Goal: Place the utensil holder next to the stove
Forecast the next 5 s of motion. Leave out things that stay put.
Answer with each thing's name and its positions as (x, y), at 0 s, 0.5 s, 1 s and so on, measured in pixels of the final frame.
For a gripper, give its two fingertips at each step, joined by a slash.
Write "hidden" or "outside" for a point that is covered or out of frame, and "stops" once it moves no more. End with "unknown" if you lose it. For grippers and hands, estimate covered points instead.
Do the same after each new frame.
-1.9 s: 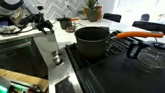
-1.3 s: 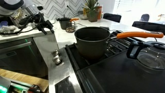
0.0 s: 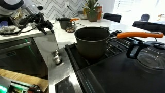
gripper: (54, 33)/(47, 34) (54, 32)/(47, 34) (42, 24)/(36, 25) (26, 24)/(20, 24) (27, 24)/(21, 24) (22, 25)/(15, 25) (11, 25)/(5, 22) (12, 19)/(7, 15) (12, 19)/(7, 15) (15, 17)/(10, 13) (15, 19)/(9, 16)

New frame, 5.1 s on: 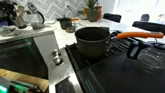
gripper: (15, 20)/(9, 16) (16, 20)/(10, 17) (20, 20)/(13, 18) (21, 20)/(14, 18) (24, 19)/(17, 18) (24, 21)/(18, 20) (24, 21)/(21, 20) (22, 21)/(21, 21) (22, 21)/(21, 21) (24, 19)/(23, 19) (25, 18)/(25, 18)

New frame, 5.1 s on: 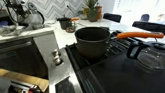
steel utensil holder: (22, 20) (22, 23) (21, 23) (21, 23) (21, 23) (21, 23) (21, 23) (21, 23) (21, 23) stops
gripper: (25, 18)/(24, 18) (23, 20)/(22, 20) (20, 18)/(20, 18) (21, 18)/(20, 18) (23, 17)/(21, 18) (25, 18)/(20, 18) (27, 20)/(20, 20) (25, 22)/(23, 22) stops

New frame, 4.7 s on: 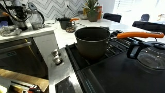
steel utensil holder: (21, 24) (21, 24) (24, 25) (27, 25) (31, 24) (35, 23) (38, 23) (40, 23) (41, 23) (41, 23) (39, 24)
glass electric kettle: (36, 19) (36, 19) (38, 18) (41, 18) (44, 18) (48, 18) (50, 18) (51, 18) (52, 18) stops
gripper: (25, 22)/(24, 22) (24, 23)/(24, 23) (28, 23)/(28, 23) (31, 23)/(31, 23) (37, 22)/(36, 22) (40, 22)/(40, 22) (42, 22)/(42, 22) (44, 22)/(44, 22) (45, 22)/(45, 22) (45, 22)/(45, 22) (42, 23)/(41, 23)

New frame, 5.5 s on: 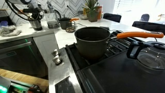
steel utensil holder: (36, 24) (38, 24) (42, 23) (47, 22) (51, 22) (55, 22) (58, 22) (62, 21) (64, 21) (62, 22) (59, 22)
glass electric kettle: (53, 18) (53, 18) (54, 17) (57, 17) (61, 16) (64, 16) (67, 16) (70, 15) (72, 15) stops
small saucepan with orange handle: (66, 23) (66, 23) (66, 23) (66, 23) (68, 24) (70, 23) (71, 23) (72, 23) stops
gripper: (40, 23)/(40, 23) (41, 23)/(41, 23) (45, 22)/(45, 22) (49, 21)/(49, 21) (53, 20)/(52, 20) (56, 21)/(56, 21) (59, 20)/(59, 20) (63, 20)/(63, 20) (66, 20)/(66, 20) (63, 20)/(63, 20) (60, 21)/(60, 21)

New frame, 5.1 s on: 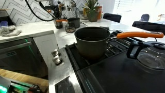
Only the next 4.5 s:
steel utensil holder: (58, 22) (59, 23) (60, 24) (62, 25) (64, 25) (66, 25) (70, 26) (72, 26) (69, 26) (67, 26)
small saucepan with orange handle: (73, 22) (73, 22) (73, 22) (73, 23) (75, 23) (76, 23) (80, 22) (82, 22) stops
black wire coaster basket: (70, 27) (70, 27) (71, 27) (71, 27) (72, 27) (75, 28) (79, 27) (82, 27) stops
gripper: (60, 21)/(60, 21) (60, 22)/(60, 22) (62, 22)/(62, 22) (64, 23)/(64, 23) (66, 23)/(66, 23) (68, 23)/(68, 23) (72, 24)/(72, 24) (75, 24)/(75, 24) (72, 24)/(71, 24) (69, 24)/(69, 24)

